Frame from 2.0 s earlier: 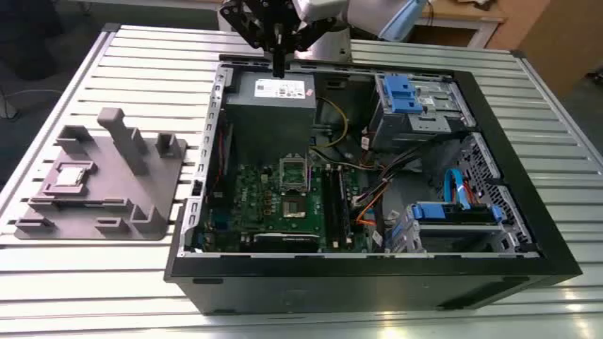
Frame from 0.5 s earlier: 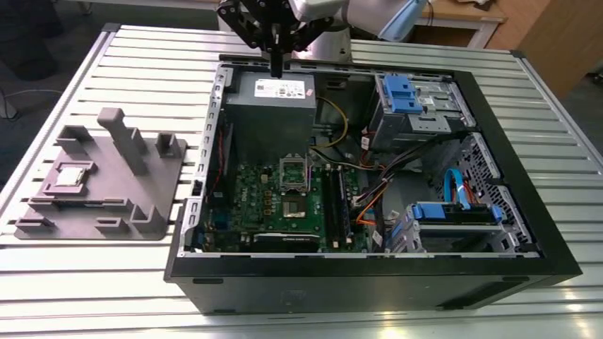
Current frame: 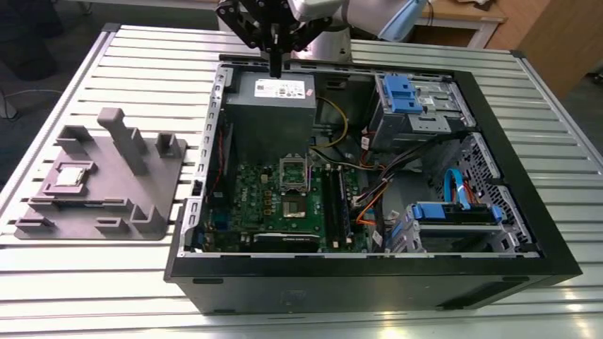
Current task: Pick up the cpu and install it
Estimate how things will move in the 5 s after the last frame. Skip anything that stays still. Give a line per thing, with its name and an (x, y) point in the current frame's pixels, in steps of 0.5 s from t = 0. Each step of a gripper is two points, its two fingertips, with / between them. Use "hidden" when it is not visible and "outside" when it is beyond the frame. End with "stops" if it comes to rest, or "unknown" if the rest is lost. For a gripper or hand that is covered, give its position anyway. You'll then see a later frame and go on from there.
gripper: (277, 81)/(276, 81) (274, 81)/(273, 81) (270, 80)/(270, 80) (265, 80)/(265, 80) (260, 80)/(260, 80) (254, 80)/(254, 80) (249, 80)/(248, 80) (243, 80)/(242, 80) (237, 80)/(237, 80) (231, 80)/(231, 80) (226, 80)/(225, 80)

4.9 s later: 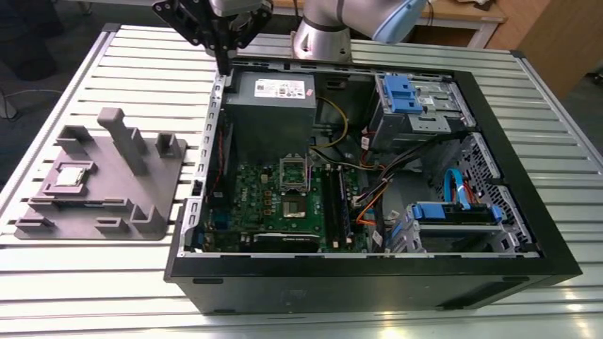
gripper: (227, 80)/(226, 80) (221, 80)/(221, 80) (216, 80)/(215, 80) (210, 80)/(210, 80) (204, 79)/(204, 79) (198, 79)/(198, 79) (192, 79)/(192, 79) (188, 79)/(187, 79) (183, 79)/(182, 79) stops

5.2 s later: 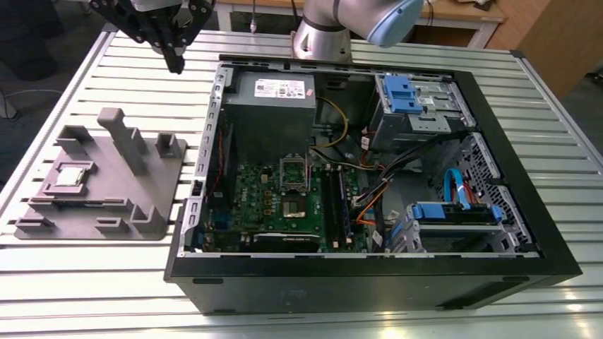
gripper: (179, 79)/(179, 79) (177, 79)/(177, 79) (177, 79)/(177, 79) (175, 79)/(174, 79) (170, 79)/(169, 79) (169, 79)/(168, 79) (169, 79)/(168, 79) (167, 79)/(167, 79) (163, 79)/(162, 79) (156, 79)/(156, 79) (152, 79)/(152, 79)

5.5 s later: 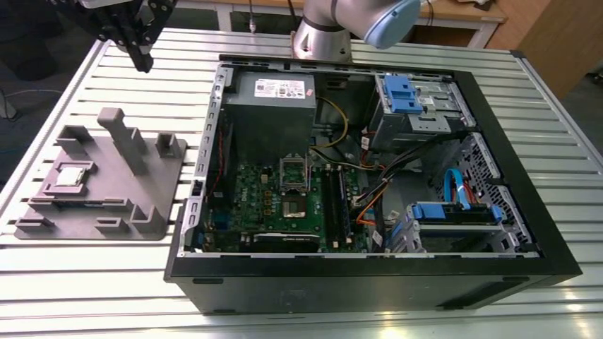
gripper: (148, 79)/(147, 79) (142, 79)/(142, 79) (135, 79)/(135, 79) (127, 79)/(127, 79) (118, 79)/(117, 79) (108, 79)/(107, 79) (99, 79)/(98, 79) (90, 79)/(90, 79) (83, 79)/(82, 79) (75, 79)/(75, 79) (68, 79)/(67, 79)

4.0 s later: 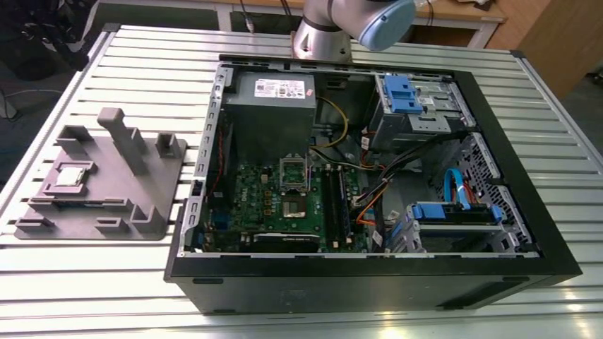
gripper: (83, 79)/(82, 79) (75, 79)/(75, 79) (68, 79)/(67, 79) (60, 79)/(59, 79) (54, 80)/(53, 80) (49, 82)/(49, 82) (49, 82)/(49, 82) (49, 84)/(48, 84) (48, 91)/(47, 91) (47, 99)/(46, 99) (46, 106)/(46, 106)

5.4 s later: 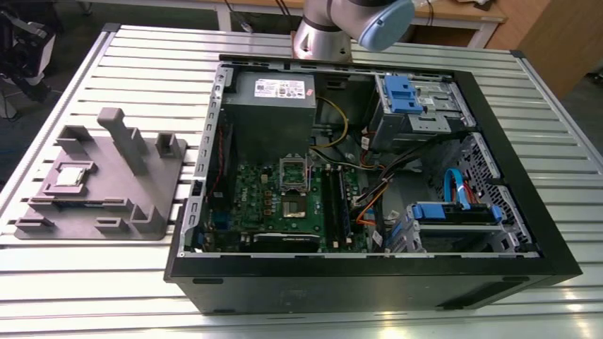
gripper: (46, 111)/(45, 111) (45, 114)/(45, 114) (45, 114)/(44, 114) (42, 115)/(42, 115) (42, 115)/(42, 115) (42, 121)/(42, 121) (44, 128)/(43, 128) (45, 134)/(44, 134) (45, 139)/(44, 139) (46, 146)/(46, 146) (48, 151)/(47, 151)

